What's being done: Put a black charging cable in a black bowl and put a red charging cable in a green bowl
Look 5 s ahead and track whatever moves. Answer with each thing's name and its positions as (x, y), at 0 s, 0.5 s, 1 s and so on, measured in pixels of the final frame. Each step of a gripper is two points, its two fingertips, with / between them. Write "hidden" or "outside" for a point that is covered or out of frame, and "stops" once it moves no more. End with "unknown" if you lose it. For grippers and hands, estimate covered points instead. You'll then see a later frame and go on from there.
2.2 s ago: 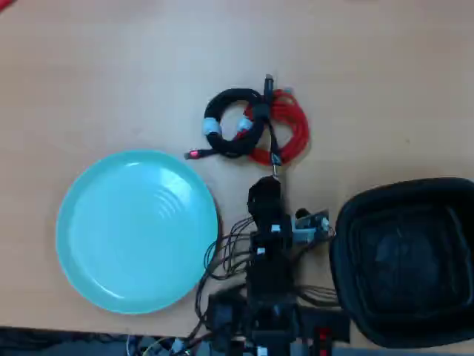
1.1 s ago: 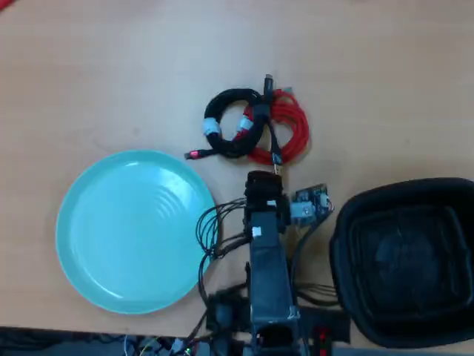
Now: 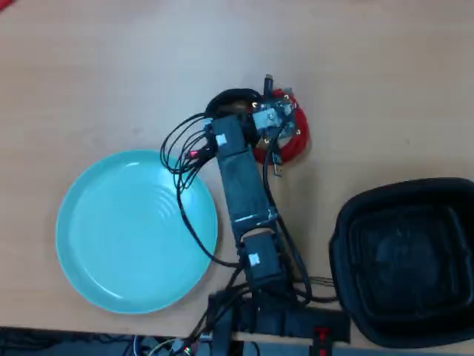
black coiled charging cable: (240, 123) (240, 123) (240, 123) (240, 123) (238, 124) (235, 124) (243, 117) (266, 97) (296, 86) (356, 110) (401, 146)
black robot gripper: (238, 125)/(244, 154) (233, 126)/(240, 154) (227, 128)/(236, 154) (222, 129)/(233, 154) (224, 135)/(232, 154) (225, 141)/(231, 154) (234, 138)/(237, 148) (253, 120)/(255, 133) (279, 110)/(278, 124) (330, 129)/(323, 142) (376, 157)/(365, 167)

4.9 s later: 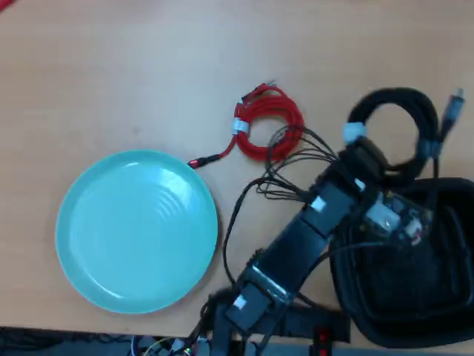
black coiled charging cable: (398, 138) (411, 180) (424, 222) (425, 241) (418, 245) stops
red coiled charging cable: (265, 125) (265, 125) (265, 125) (265, 125) (265, 125) (265, 125) (265, 125) (265, 125) (264, 123) (246, 107) (204, 104)
black robot gripper: (373, 150)/(363, 160) (385, 186)/(373, 194) (396, 223)/(383, 228) (414, 233)/(384, 242) (376, 162)/(347, 193) (312, 120)/(300, 159) (258, 125)/(261, 157) (261, 133)/(263, 165) (261, 144)/(261, 157) (244, 127)/(246, 140) (207, 125)/(211, 136)

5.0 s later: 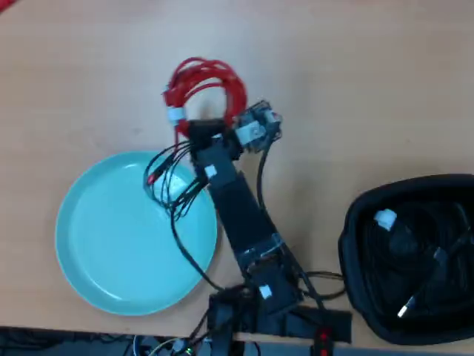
red coiled charging cable: (204, 104) (133, 164) (143, 202) (137, 206) (139, 209) (142, 214) (143, 214) (142, 211) stops
black robot gripper: (207, 125)/(211, 136) (141, 183)/(151, 191) (151, 218)/(161, 223) (148, 221)/(158, 227) (151, 223)/(161, 229) (156, 227)/(166, 233) (155, 223)/(170, 232) (148, 208)/(173, 226) (178, 196)/(198, 217) (217, 186)/(229, 208) (252, 178)/(256, 199)

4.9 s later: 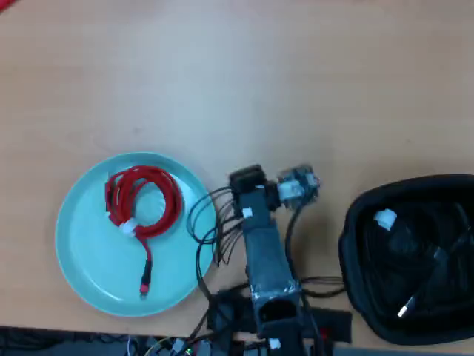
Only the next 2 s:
black robot gripper: (248, 177)/(253, 200) (268, 179)/(268, 196) (268, 169)/(268, 190) (271, 175)/(271, 188) (272, 180)/(272, 186)

